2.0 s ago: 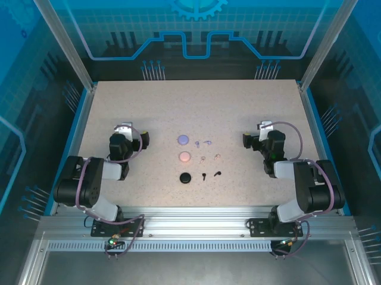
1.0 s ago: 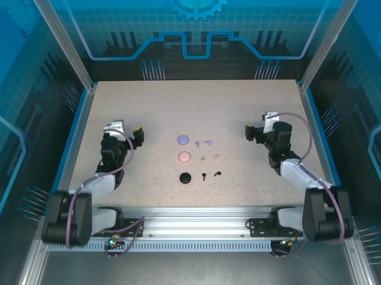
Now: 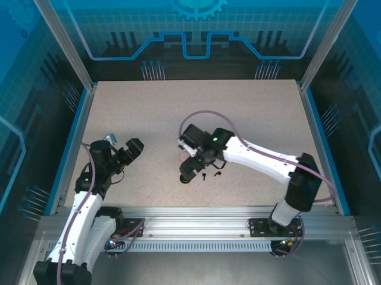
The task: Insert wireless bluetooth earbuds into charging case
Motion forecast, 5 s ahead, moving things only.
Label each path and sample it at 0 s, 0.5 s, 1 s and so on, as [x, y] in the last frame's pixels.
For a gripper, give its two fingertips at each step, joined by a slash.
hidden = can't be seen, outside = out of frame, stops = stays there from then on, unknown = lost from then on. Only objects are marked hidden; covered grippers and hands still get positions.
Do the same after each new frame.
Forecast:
black round charging case: [185, 178] [185, 178] [185, 178] [185, 178] [185, 178] [185, 178] hidden hidden [197, 162] stops
robot's left gripper: [126, 155]/[140, 143] [123, 158]/[137, 145] [122, 158]/[137, 145] [122, 158]/[136, 145] [121, 156]/[136, 144] [121, 156]/[136, 143] [122, 156]/[136, 144] [143, 156]/[153, 146] [175, 155]/[183, 150] [190, 160]/[198, 157] [196, 162]/[201, 161]
robot's right gripper: [188, 171]/[205, 157] [181, 181]/[193, 170] [181, 183]/[192, 174] [181, 183]/[191, 174] [181, 183]/[190, 175] [181, 183]/[190, 175] [182, 182]/[189, 175] [191, 169]/[198, 162] [196, 163]/[201, 155] stops

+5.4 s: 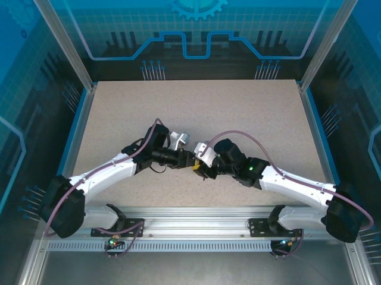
black round charging case: [197, 162] [197, 158] [193, 145] [194, 145] [195, 145] [195, 145] [190, 145] [189, 144] stops
robot's left gripper: [196, 163]/[199, 163] [195, 156]/[197, 157] [191, 145]/[192, 147] [191, 143]/[193, 147] [192, 145]/[193, 148] [193, 146]/[194, 150] [188, 146]/[189, 150] [186, 146]/[187, 150] stops
robot's right gripper: [195, 165]/[200, 156] [197, 168]/[209, 148] [211, 158]/[224, 137] [201, 148]/[211, 128] [197, 143]/[206, 126] [197, 136]/[207, 120] [216, 135]/[232, 130] [219, 166]/[235, 172] [214, 167]/[226, 173] [213, 169]/[223, 175] [214, 170]/[223, 174]

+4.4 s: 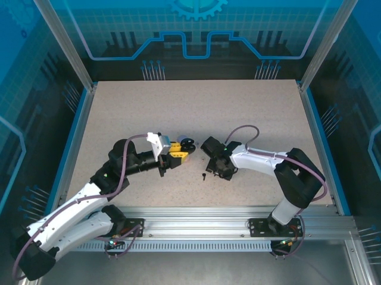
robot's right gripper: [213, 169]/[224, 175] [214, 170]/[223, 174] [215, 170]/[222, 174] [217, 172]/[222, 174] [218, 172]/[223, 174] [217, 171]/[223, 173] [217, 169]/[223, 171] [215, 171]/[222, 173] [217, 172]/[221, 173] [217, 171]/[221, 172] [221, 159]/[225, 160]

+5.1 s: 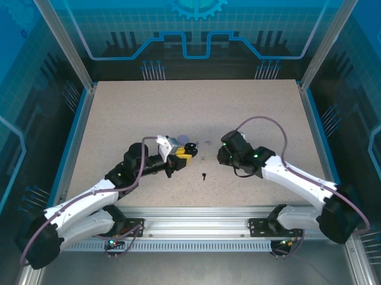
black round charging case: [190, 150] [201, 151] [207, 151] [207, 151] [207, 151] [206, 151] [203, 147] [198, 143] [182, 140] [176, 141] [176, 142]
black earbud: hidden hidden hidden hidden hidden hidden hidden [200, 146] [185, 143] [179, 144] [179, 144]
robot's left gripper: [188, 151]/[190, 154] [200, 154]/[201, 157] [204, 152]/[206, 155] [204, 152]/[206, 154] [204, 151]/[206, 154] [203, 151]/[205, 154] [203, 150]/[204, 152] [195, 144]/[197, 147] [178, 142]/[181, 146] [172, 143]/[175, 147] [172, 144]/[175, 147]
robot's right gripper: [222, 154]/[226, 155] [225, 138]/[229, 139] [215, 139]/[218, 140] [211, 143]/[214, 144] [211, 142]/[214, 143] [208, 145]/[212, 146] [209, 144]/[222, 145] [216, 143]/[232, 143] [207, 167]/[221, 167] [199, 175]/[210, 174] [199, 173]/[208, 173]

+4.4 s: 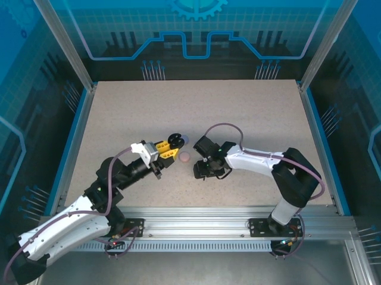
black round charging case: [176, 141] [176, 142] [176, 142] [176, 142] [176, 142] [176, 142] [177, 142] [185, 143] [189, 143] [192, 143] [194, 143]
black earbud: [179, 144] [179, 144] [179, 144] [179, 144] [179, 144] [179, 145] [180, 145] [188, 146] hidden hidden hidden
robot's left gripper: [173, 143]/[175, 147] [172, 144]/[175, 147] [173, 144]/[175, 148] [172, 144]/[175, 148] [172, 144]/[175, 148] [172, 144]/[175, 148] [173, 145]/[176, 148] [182, 145]/[184, 148] [189, 146]/[191, 149] stops
robot's right gripper: [199, 173]/[211, 173] [200, 174]/[209, 173] [199, 174]/[207, 173] [197, 175]/[205, 174] [199, 176]/[205, 174] [200, 175]/[204, 174] [202, 174]/[206, 173] [209, 152]/[213, 151] [205, 140]/[209, 139] [190, 141]/[193, 138] [192, 140]/[195, 137]

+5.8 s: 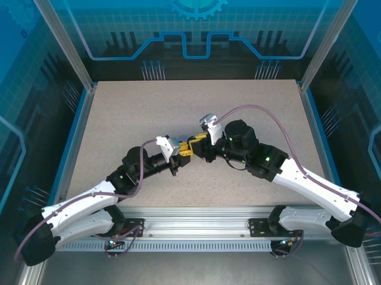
black round charging case: [194, 143] [194, 143] [193, 143] [194, 143] [194, 145] [190, 145] [170, 141] [163, 144] [166, 148] stops
robot's left gripper: [191, 145]/[193, 148] [191, 145]/[193, 148] [191, 145]/[193, 148] [191, 145]/[193, 148] [191, 145]/[193, 149] [189, 145]/[191, 148] [161, 139]/[164, 139] [162, 146]/[165, 145] [165, 149]/[169, 148] [159, 150]/[169, 147] [139, 137]/[157, 135]
robot's right gripper: [191, 141]/[194, 139] [189, 144]/[195, 139] [202, 138]/[216, 129] [191, 148]/[200, 140] [193, 146]/[200, 139] [207, 140]/[225, 133] [234, 144]/[254, 146] [234, 147]/[254, 150] [235, 150]/[255, 152] [231, 152]/[251, 152] [203, 156]/[223, 151]

